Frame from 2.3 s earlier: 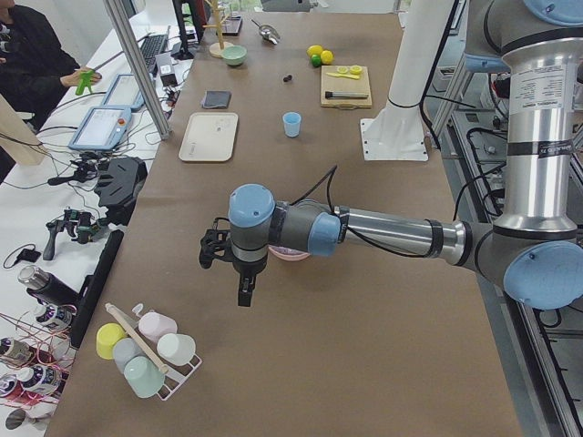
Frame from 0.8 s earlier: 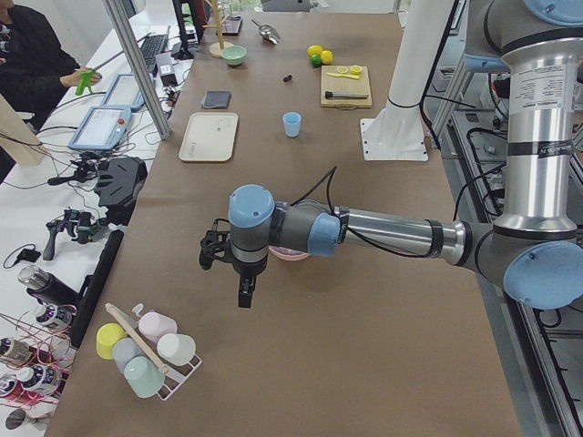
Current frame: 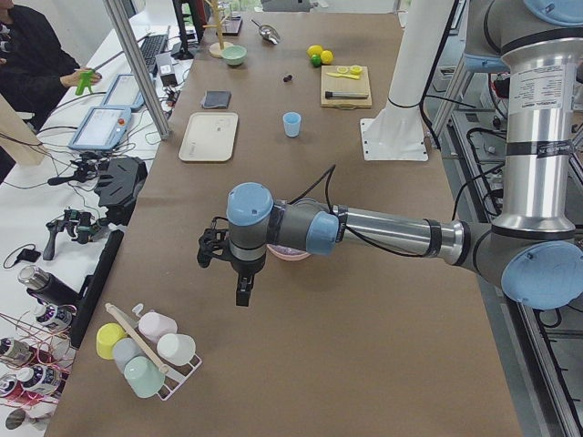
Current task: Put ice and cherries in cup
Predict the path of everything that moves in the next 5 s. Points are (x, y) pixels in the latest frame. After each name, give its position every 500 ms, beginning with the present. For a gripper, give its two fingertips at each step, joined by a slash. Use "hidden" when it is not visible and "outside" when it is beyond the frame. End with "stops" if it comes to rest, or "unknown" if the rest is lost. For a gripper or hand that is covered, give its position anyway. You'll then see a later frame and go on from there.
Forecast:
robot's left gripper: (244, 302)/(250, 270) (244, 301)/(250, 269) (243, 300)/(250, 269) (245, 302)/(251, 270) (246, 304)/(251, 272) (246, 304)/(252, 272) (245, 303)/(251, 271) (243, 294)/(250, 264) (241, 242)/(254, 217) (239, 223)/(256, 202) (250, 225)/(267, 205)

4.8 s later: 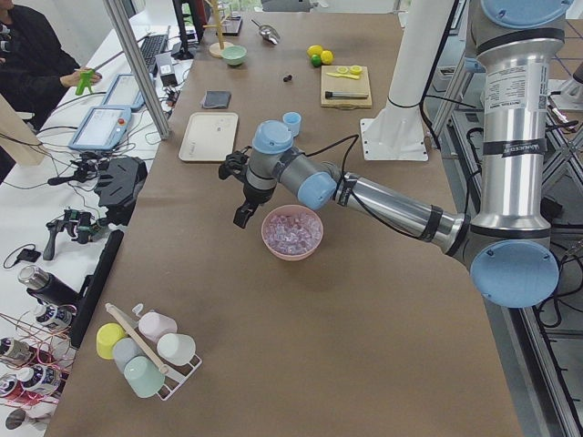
robot's left gripper: (244, 226)/(261, 206) (262, 223)/(277, 204) (269, 226)/(284, 209) (272, 232)/(287, 215) (276, 233)/(289, 215) (277, 233)/(290, 216) (277, 236)/(290, 218) (277, 237)/(290, 220) (278, 237)/(290, 221) (282, 234)/(288, 226) (284, 228)/(284, 228)

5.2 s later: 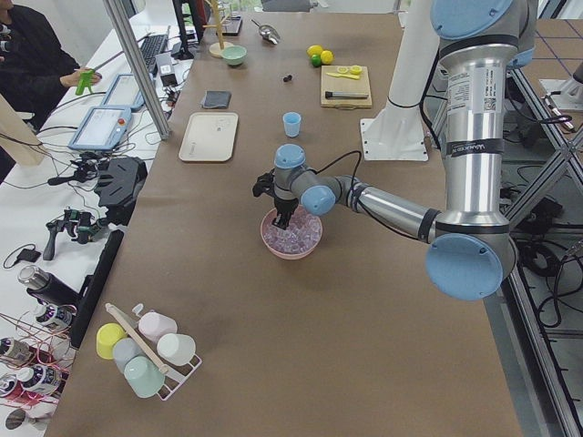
clear ice cube: (289, 229) (289, 231) (290, 232) (290, 232) (292, 233) (292, 232) (292, 230) (290, 223) (284, 206) (278, 156) (285, 124)
robot's left gripper: (284, 228)/(284, 227) (279, 234)/(290, 219) (280, 239)/(292, 222) (283, 241)/(295, 224) (285, 241)/(295, 226) (288, 236)/(292, 231) (287, 234)/(291, 229) (284, 229)/(288, 224) (276, 208)/(280, 203) (263, 155)/(266, 150) (283, 118)/(286, 113)

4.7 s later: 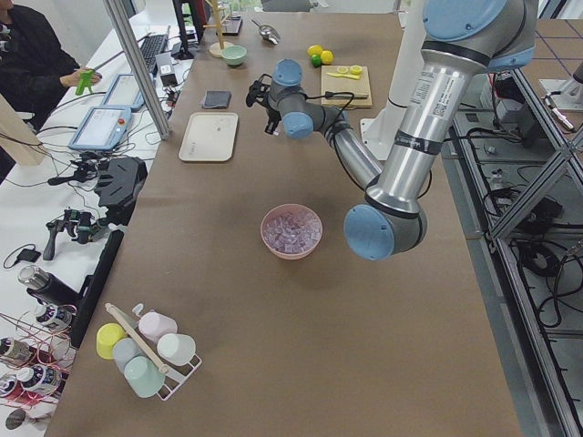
clear ice cube: (276, 133) (291, 118) hidden hidden hidden hidden hidden hidden hidden hidden hidden
robot's left gripper: (268, 138)/(271, 133) (290, 112)/(292, 107) (291, 112)/(293, 107) (290, 119)/(292, 114) (290, 121)/(295, 108) (286, 114)/(292, 98) (279, 129)/(287, 112) (282, 150)/(293, 134) (286, 166)/(299, 150) (278, 198)/(288, 179) (280, 221)/(281, 197)

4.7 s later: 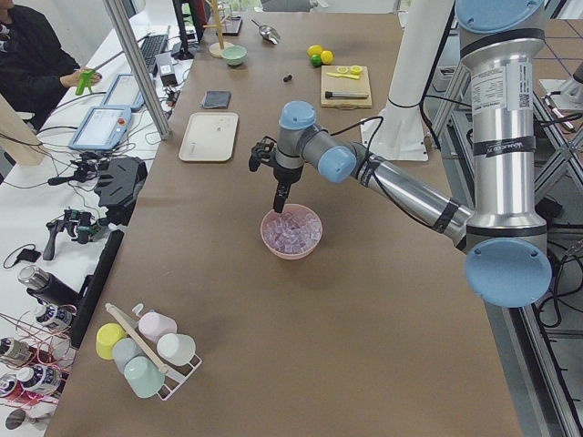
robot's left gripper: (278, 210)/(286, 189) (280, 224)/(278, 200) (282, 223)/(278, 199) (289, 215)/(292, 192) (295, 219)/(298, 196) (295, 227)/(290, 204) (301, 227)/(294, 205) (307, 231)/(300, 210) (309, 231)/(301, 210) stops

